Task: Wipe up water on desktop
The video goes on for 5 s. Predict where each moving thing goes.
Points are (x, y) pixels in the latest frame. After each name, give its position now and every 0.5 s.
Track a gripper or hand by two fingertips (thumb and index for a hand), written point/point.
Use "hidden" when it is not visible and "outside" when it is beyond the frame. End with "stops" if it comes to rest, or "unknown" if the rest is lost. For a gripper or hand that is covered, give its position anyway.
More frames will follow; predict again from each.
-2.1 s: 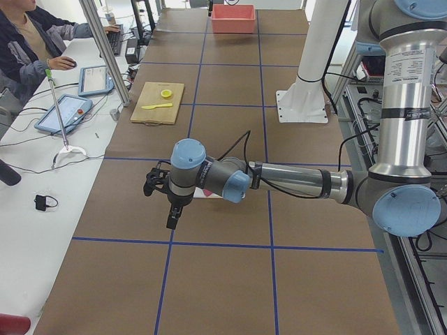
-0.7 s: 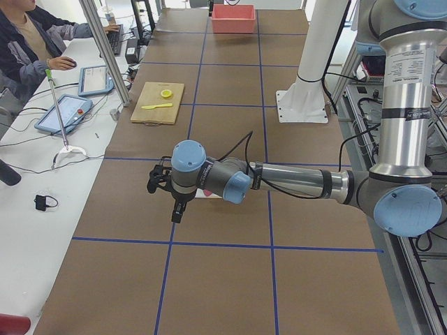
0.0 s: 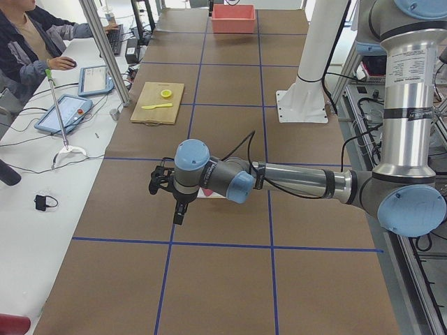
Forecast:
pink cloth: (209, 179) (209, 179) (209, 179) (209, 179) (209, 179) (209, 179) (209, 179) (209, 179) (209, 179) (209, 179) (207, 169)
human hand on the right: (110, 32)/(118, 29) (110, 33)/(120, 30) (110, 33)/(120, 31) (110, 33)/(120, 30) (109, 34)/(119, 31) (107, 36)/(116, 34) (104, 38)/(113, 37) (102, 40)/(110, 39) (101, 40)/(109, 40) (98, 40)/(105, 41) (96, 39)/(102, 40)
robot's left gripper: (179, 220)/(185, 197) (181, 203)/(185, 180) (186, 180)/(189, 160) (194, 173)/(196, 156) (203, 179)/(205, 164) (206, 179)/(207, 165) (207, 180)/(208, 167) (207, 179)/(208, 168) (208, 176)/(208, 172) (208, 174)/(208, 173) (209, 171)/(209, 170)

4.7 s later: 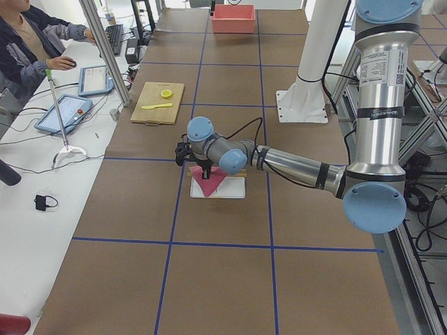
pink cloth: (209, 179) (205, 161) (201, 142) (197, 123) (194, 95) (191, 74) (192, 69) (192, 65) (194, 62) (198, 61) (203, 60)
human hand on the right: (97, 40)/(103, 41) (95, 38)/(101, 38) (93, 36)/(100, 35) (92, 34)/(99, 32) (99, 33)/(107, 31) (105, 33)/(113, 31) stops
robot's left gripper: (208, 173)/(208, 173) (211, 165)/(211, 164) (207, 144)/(207, 144) (195, 112)/(195, 112) (193, 77)/(193, 77) (187, 61)/(187, 61) (187, 53)/(186, 53) (190, 50)/(190, 50) (193, 48)/(193, 48) (197, 46)/(197, 46) (202, 46)/(202, 45)
robot's right gripper: (213, 16)/(213, 10) (213, 16)/(213, 10) (213, 16)/(212, 10) (210, 20)/(209, 15) (204, 31)/(203, 26) (206, 39)/(205, 35) (213, 52)/(211, 50) (222, 64)/(218, 61) (223, 64)/(217, 61) (219, 61)/(213, 56) (219, 61)/(212, 56)

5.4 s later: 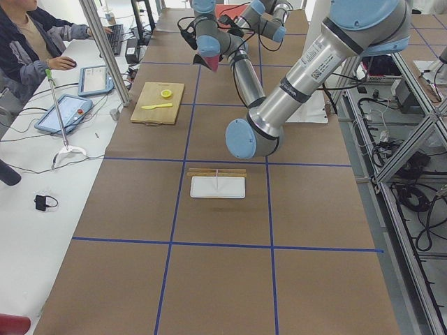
robot's left gripper: (207, 45)/(207, 45) (207, 46)/(207, 46) (207, 47)/(207, 47) (207, 48)/(207, 48) (206, 51)/(201, 44) (193, 63)/(183, 49) (181, 77)/(171, 62) (177, 81)/(167, 65) (178, 74)/(168, 57) (180, 70)/(170, 54) (181, 70)/(171, 53)
robot's right gripper: (218, 61)/(211, 56) (217, 62)/(213, 59) (216, 60)/(215, 59) (216, 59)/(216, 59) (214, 57)/(214, 57) (210, 53)/(210, 53) (209, 56)/(209, 56) (215, 64)/(215, 63) (223, 73)/(223, 72) (227, 68)/(227, 68) (226, 57)/(226, 57)

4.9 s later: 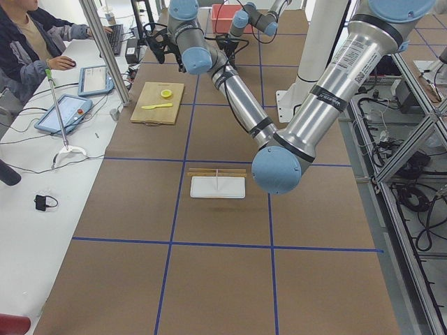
pink cloth: hidden hidden hidden hidden hidden hidden hidden hidden (220, 42) (222, 25) (223, 7)
human hand on the right: (105, 33)/(113, 31) (105, 33)/(113, 31) (105, 33)/(113, 31) (105, 33)/(112, 31) (105, 33)/(112, 31) (105, 33)/(112, 31) (105, 33)/(112, 31) (99, 38)/(105, 38) (94, 43)/(99, 44) stops
robot's right gripper: (227, 60)/(226, 60) (225, 51)/(225, 51) (225, 63)/(225, 63) (232, 78)/(232, 77) (231, 84)/(231, 83) (231, 79)/(230, 78) (230, 67)/(229, 67) (231, 55)/(231, 55) (219, 35)/(219, 35) (219, 9)/(219, 9) outside

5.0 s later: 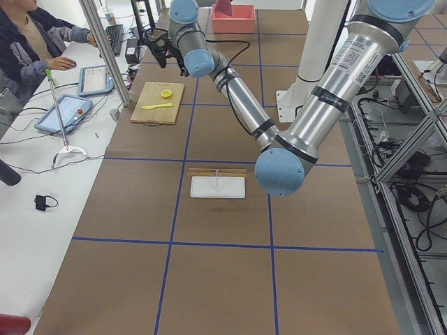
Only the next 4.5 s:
pink cloth: (223, 7) (228, 9) (229, 13) stops
robot's left gripper: (182, 75)/(172, 58) (182, 74)/(172, 57) (183, 74)/(172, 57) (182, 76)/(172, 59) (173, 95)/(167, 78) (153, 149)/(155, 132) (159, 191)/(168, 173) (188, 219)/(197, 197) (200, 223)/(207, 201) (200, 220)/(207, 198)
robot's right gripper: outside outside (233, 3)/(232, 1) (231, 6)/outside (222, 4)/outside (217, 5)/outside (216, 9)/(213, 2) stops

